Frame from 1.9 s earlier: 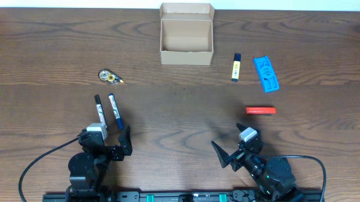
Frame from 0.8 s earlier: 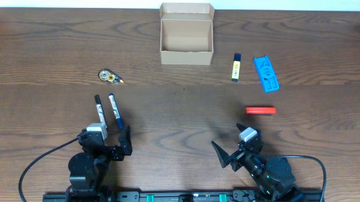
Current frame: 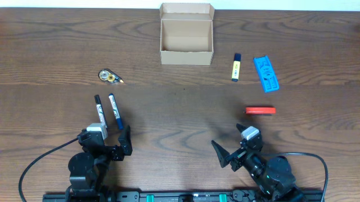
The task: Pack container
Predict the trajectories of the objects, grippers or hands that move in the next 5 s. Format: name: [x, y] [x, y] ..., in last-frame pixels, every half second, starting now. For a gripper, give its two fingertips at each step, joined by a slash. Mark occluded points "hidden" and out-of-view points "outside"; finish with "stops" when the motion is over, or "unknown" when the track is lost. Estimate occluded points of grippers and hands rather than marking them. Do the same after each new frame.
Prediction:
open cardboard box: [187, 34] [187, 34] [187, 34] [187, 34] [186, 34] [188, 38] [191, 50] [188, 75] [185, 88] [182, 88] [181, 86]
robot's right gripper: [213, 142]/[236, 127] [215, 135]/[235, 125] [210, 102]/[235, 97] [204, 46]/[231, 46] [197, 30]/[221, 33] [212, 49]/[212, 49] [218, 61]/[218, 61] [213, 90]/[213, 90] [211, 100]/[211, 100] [210, 99]/[210, 99] [208, 97]/[208, 97]

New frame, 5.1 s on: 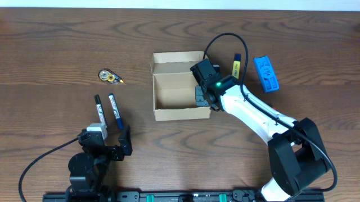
blue whiteboard eraser: [266, 74] [266, 74] [266, 74] [266, 74] [266, 74] [266, 74] [267, 71] [255, 58] [216, 59] [181, 91] [179, 90]
robot's right gripper: [207, 97]/[210, 97] [199, 93]/[226, 92] [253, 69]/[284, 71] [269, 67]/[297, 65] [258, 80]/[282, 76] [258, 80]/[274, 77] [260, 81]/[273, 80] [265, 51]/[279, 50] [195, 80]/[203, 69] [185, 99]/[188, 87] [184, 98]/[186, 86]

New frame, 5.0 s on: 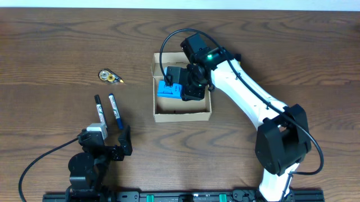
blue whiteboard eraser: [179, 90] [181, 96] [175, 104] [177, 109] [178, 112] stops
robot's right gripper: [184, 98]/[186, 86] [187, 104]/[188, 91] [181, 110]/[181, 97] [182, 116]/[183, 96] [197, 104]/[207, 75] [236, 88]/[262, 71] [246, 77]/[272, 94] [259, 93]/[266, 119] [267, 98]/[269, 124] [266, 100]/[269, 122] [264, 102]/[267, 120]

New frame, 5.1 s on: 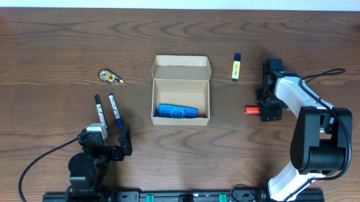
red stapler: [260, 111] [260, 110] [260, 101] [260, 83] [213, 71] [187, 87] [180, 90] [175, 91] [172, 91] stops
robot's right gripper: [264, 103]/[267, 120] [265, 106]/[267, 117] [263, 111]/[264, 114] [260, 79]/[262, 82] [192, 75]/[195, 72] [177, 87]/[178, 83] [170, 92]/[170, 88] [167, 92]/[167, 84] [166, 93]/[168, 79] [198, 84]/[213, 70] [230, 79]/[251, 78]

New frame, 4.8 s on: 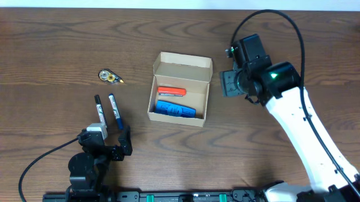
yellow highlighter with dark cap: hidden hidden hidden hidden [236, 67] [235, 69] [234, 69] [226, 67] [199, 93] [200, 103] [200, 104]
robot's right gripper: [225, 83]/[245, 80] [231, 70]/[250, 72] [230, 64]/[247, 68] [227, 64]/[242, 68] [229, 66]/[242, 69] [231, 68]/[237, 70] [236, 65]/[241, 66] [217, 69]/[222, 70] [196, 96]/[200, 97] [198, 101]/[204, 103] [196, 102]/[209, 105]

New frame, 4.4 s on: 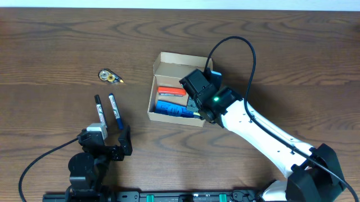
robot's right gripper: [198, 102]/[203, 103] [195, 101]/[207, 104] [201, 101]/[216, 104] [200, 105]/[213, 107] [210, 103]/[223, 105] [205, 102]/[221, 101] [223, 119]/[239, 113] [227, 139]/[256, 126] stops

